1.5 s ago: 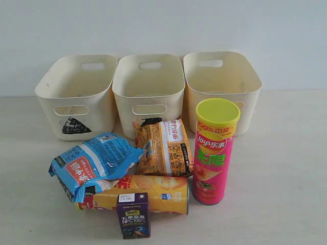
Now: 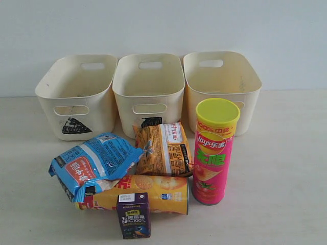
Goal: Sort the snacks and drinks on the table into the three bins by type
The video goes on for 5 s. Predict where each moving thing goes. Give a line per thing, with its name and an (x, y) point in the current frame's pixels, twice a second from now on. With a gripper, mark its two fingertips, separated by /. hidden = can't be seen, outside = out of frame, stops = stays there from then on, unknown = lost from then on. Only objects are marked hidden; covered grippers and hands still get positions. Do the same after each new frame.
blue snack bag: (95, 165) (95, 165) (95, 165) (95, 165) (95, 165) (96, 165) (98, 162) (104, 156) (97, 128) (134, 66) (168, 56)
robot's left gripper: outside (26, 104)/(28, 105) (30, 155)/(32, 154) (37, 162)/(54, 128) (55, 181)/(71, 145) (68, 180)/(80, 144) (77, 166)/(81, 150) (84, 149)/(84, 134) (77, 122)/(76, 107) (108, 53)/(111, 38) (153, 29)/(163, 18)

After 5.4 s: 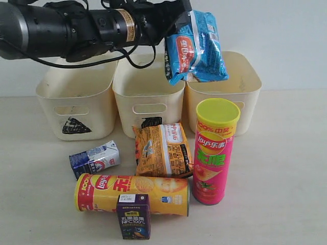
blue snack bag: (196, 48) (201, 53) (207, 57) (215, 73) (224, 93) (226, 97) stops
robot's left gripper: (177, 25)/(190, 18) (192, 31)/(207, 27) (199, 35)/(213, 33) (193, 34)/(223, 31) (201, 26)/(204, 26) (214, 38)/(216, 39) (168, 63)/(170, 64) (128, 93)/(130, 93) (102, 119)/(104, 120) (106, 120)/(108, 120) (123, 136)/(127, 135)

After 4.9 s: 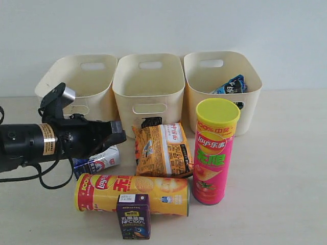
orange snack bag: (163, 151) (163, 151) (163, 151) (163, 151) (163, 151) (165, 152) (166, 152) (168, 153) (168, 153) (171, 155) (174, 156)
pink chip can: (214, 152) (214, 152) (214, 152) (214, 152) (214, 152) (214, 152) (216, 153) (217, 154) (219, 156) (222, 160) (224, 163)
robot's left gripper: (124, 137)/(125, 137) (118, 144)/(149, 134) (127, 140)/(155, 130) (139, 144)/(169, 136) (138, 148)/(168, 143) (142, 150)/(173, 146) (134, 141)/(166, 139) (148, 149)/(177, 145) (152, 148)/(162, 147) (162, 135)/(164, 134) (167, 120)/(169, 120)

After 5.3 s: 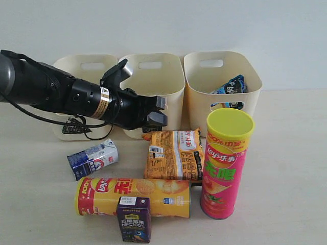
orange snack bag: (174, 156) (174, 156) (174, 156) (178, 157) (175, 149) (175, 137) (181, 102) (182, 41) (197, 43) (205, 58) (204, 79)
yellow chip can: (133, 198) (133, 198) (133, 198) (133, 198) (133, 197) (133, 193) stops
robot's left gripper: (163, 124)/(170, 122) (148, 143)/(177, 137) (141, 155)/(171, 150) (161, 163)/(191, 159) (164, 155)/(178, 152) (166, 131)/(176, 126) (169, 98)/(179, 92) (169, 33)/(180, 26) (189, 32)/(203, 32) (201, 48)/(214, 50) (195, 45)/(227, 58)

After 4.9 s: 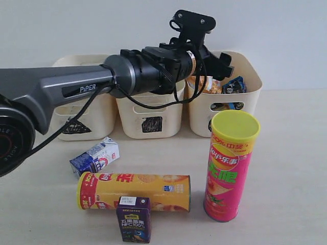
robot's left gripper: (195, 48)/(229, 61) (198, 40)/(199, 41) (186, 45)/(188, 46) (156, 28)/(158, 29) (87, 56)/(90, 57) (73, 79)/(75, 81) (22, 106)/(25, 108) outside outside outside outside

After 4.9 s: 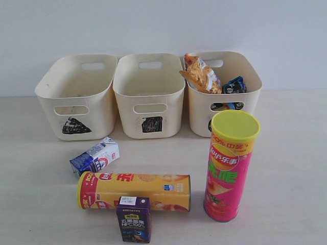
pink chip can: (229, 165) (229, 165) (229, 165) (229, 165) (229, 165) (229, 165) (229, 165) (229, 165) (227, 165) (229, 160) (234, 142)
robot's right gripper: outside outside outside outside outside (313, 138)/(313, 138) (259, 175)/(259, 175) (229, 181)/(264, 155) (208, 173)/(239, 148) (204, 171)/(227, 153) (206, 162)/(227, 149)

